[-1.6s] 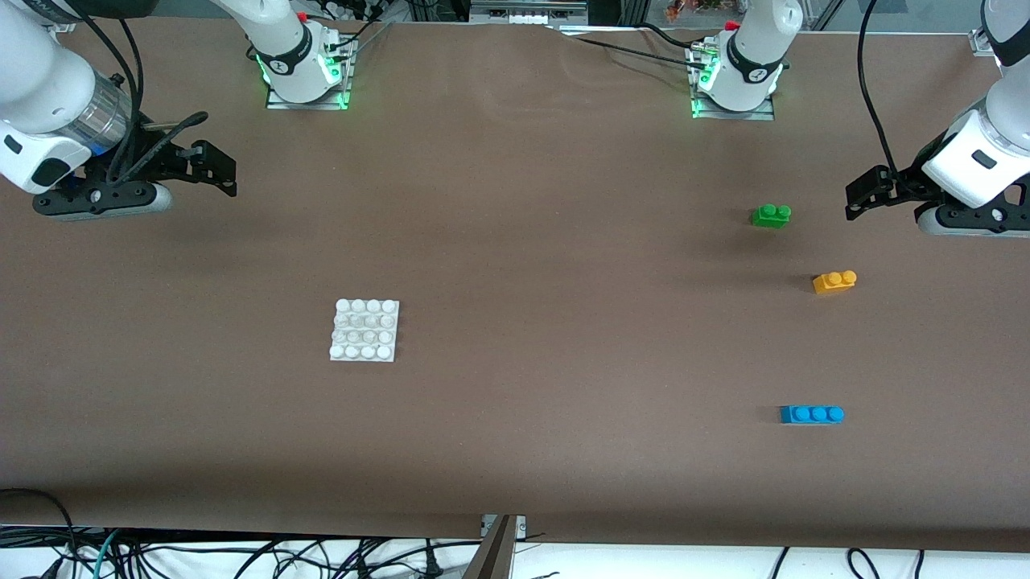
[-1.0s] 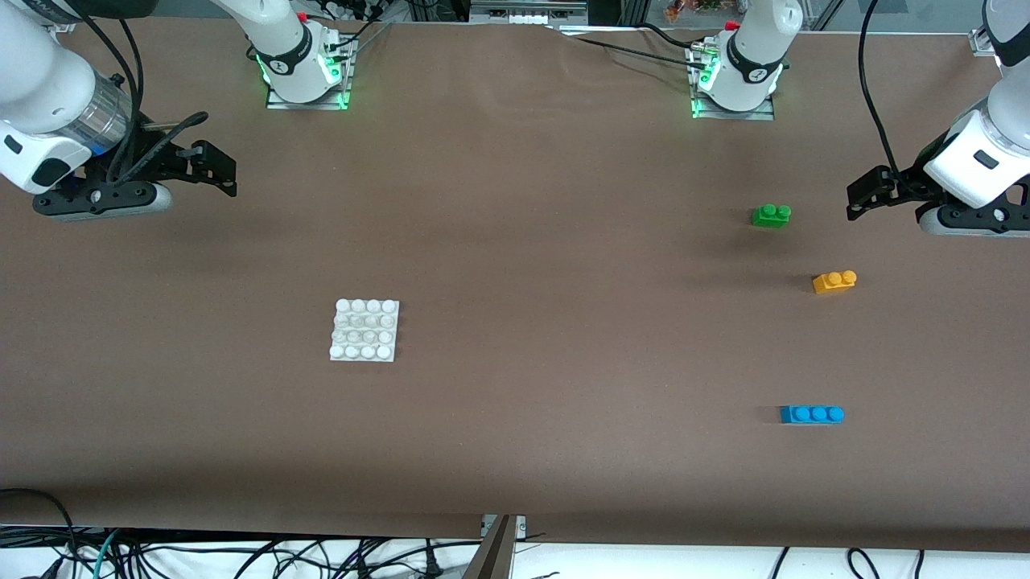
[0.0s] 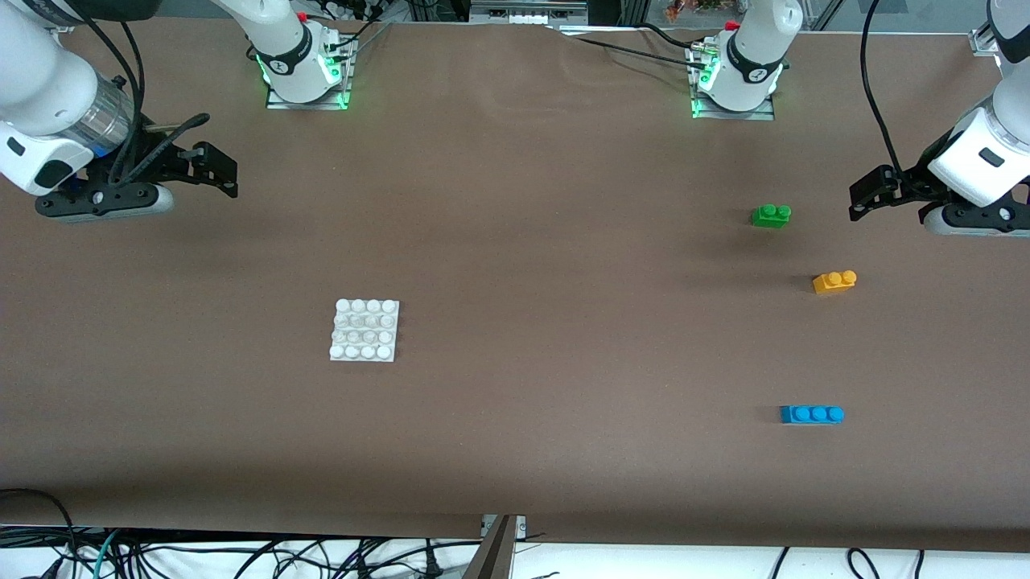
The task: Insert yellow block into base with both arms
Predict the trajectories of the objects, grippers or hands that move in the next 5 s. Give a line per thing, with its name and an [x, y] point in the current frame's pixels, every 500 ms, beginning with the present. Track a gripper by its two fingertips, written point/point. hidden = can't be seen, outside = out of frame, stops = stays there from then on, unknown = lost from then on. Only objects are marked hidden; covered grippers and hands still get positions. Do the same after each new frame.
white studded base plate: [365, 330] [365, 330] [365, 330] [365, 330] [365, 330] [365, 330] [365, 330] [368, 330] [378, 332] [389, 334] [421, 332]
robot's right gripper: [171, 199]/[233, 193] [238, 262]/[289, 259] [298, 309]/[341, 313] [321, 323]/[361, 329] [321, 323]/[359, 329] [324, 323]/[360, 329] [321, 326]/[355, 332] [323, 327]/[356, 332] [332, 328]/[364, 333] [354, 332]/[378, 334] [379, 334]/[404, 335]

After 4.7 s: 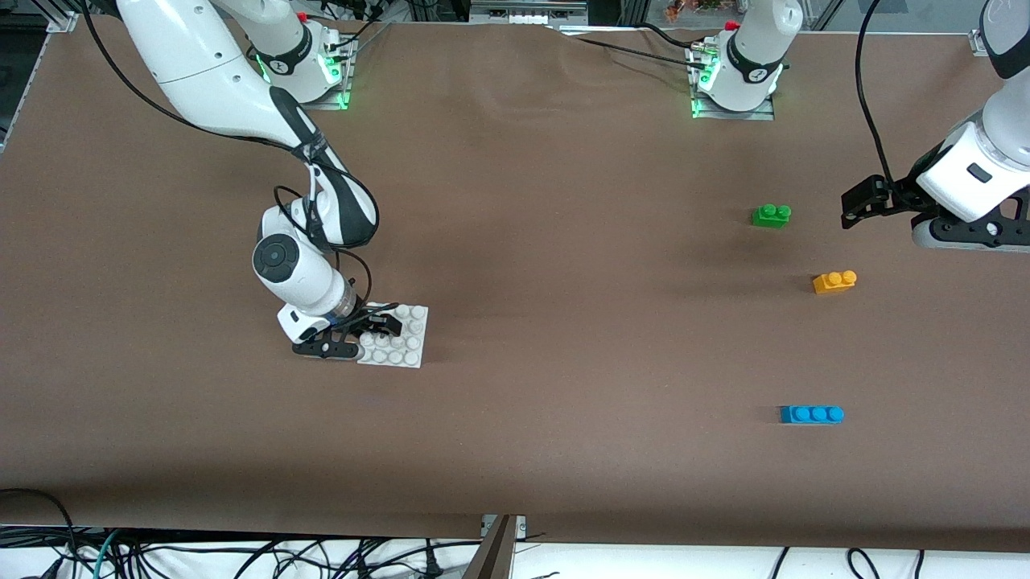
white studded base plate: [393, 335] [435, 331] [478, 328] [518, 320] [553, 304] [565, 304] stops
robot's left gripper: [846, 222]/[910, 225] [847, 222]/[911, 225] [849, 223]/[913, 225] [849, 223]/[913, 225] [850, 223]/[914, 225] [850, 222]/[913, 225] [851, 222]/[915, 224] [838, 224]/[898, 226] [856, 278]/[908, 276] [837, 276]/[882, 274] [826, 278]/[869, 276]
robot's right gripper: [360, 333]/[385, 334] [401, 333]/[426, 332] [447, 330]/[472, 329] [483, 322]/[508, 320] [523, 308]/[548, 306] [528, 306]/[554, 305] [513, 303]/[557, 305] [370, 299]/[421, 305] [222, 251]/[278, 251] [173, 218]/[233, 216] [138, 215]/[199, 212]

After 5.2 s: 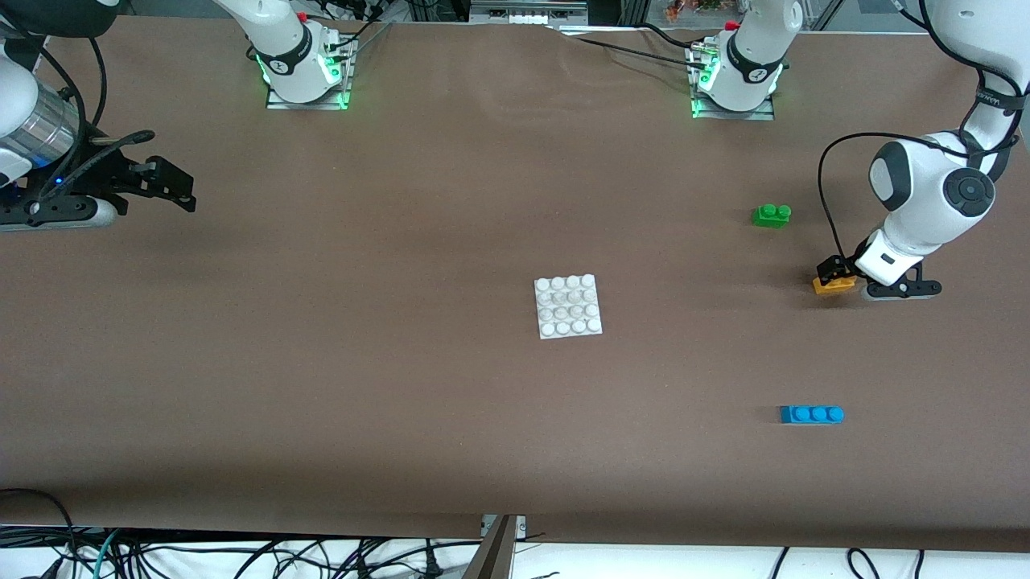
yellow block: [834, 281] [835, 282] [837, 283] [834, 281] [739, 274] [637, 267] hidden hidden hidden hidden hidden
robot's left gripper: [824, 281]/[866, 278] [825, 281]/[858, 280] [828, 282]/[856, 281] [825, 281]/[857, 283] [728, 271]/[761, 276] [604, 271]/[635, 274] [569, 291]/[598, 292] [559, 297]/[587, 296] [558, 296]/[586, 295] stops
robot's right gripper: [128, 209]/[191, 206] [122, 196]/[186, 193] [119, 197]/[183, 194] [120, 209]/[185, 205] [86, 207]/[160, 205] [109, 199]/[182, 195] [118, 198]/[191, 193] [113, 197]/[187, 192] [117, 198]/[190, 193] [128, 199]/[199, 193] [142, 198]/[211, 190]

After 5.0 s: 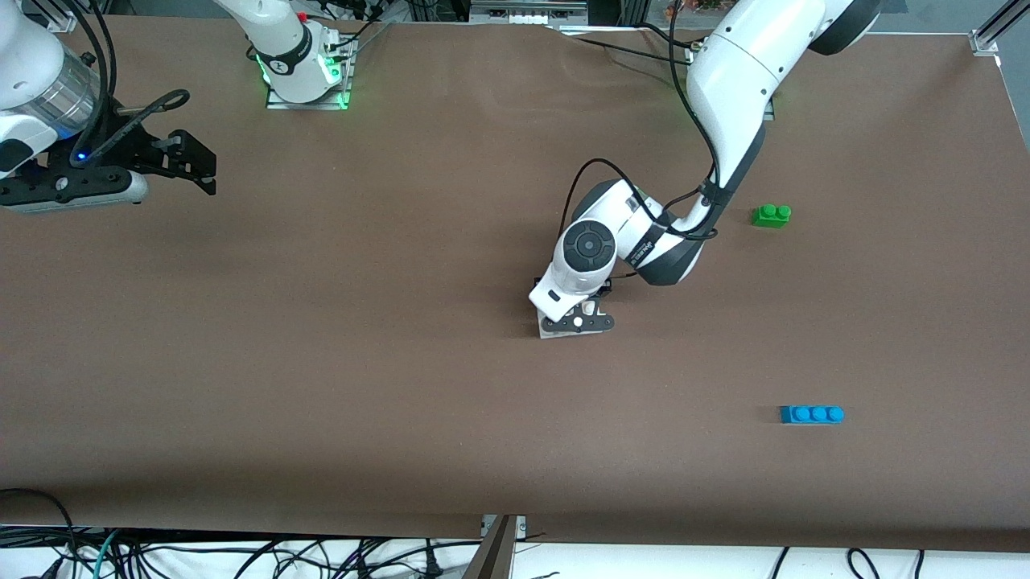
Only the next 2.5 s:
robot's left gripper: [552, 294]/[584, 293] [560, 298]/[604, 294] [646, 288]/[699, 281] [781, 231]/[841, 233] [815, 216]/[877, 224] [834, 203]/[895, 209]
robot's right gripper: [143, 198]/[211, 190] [142, 198]/[210, 190] [138, 202]/[207, 194] [132, 203]/[198, 196] [132, 203]/[198, 196] [124, 204]/[189, 198]

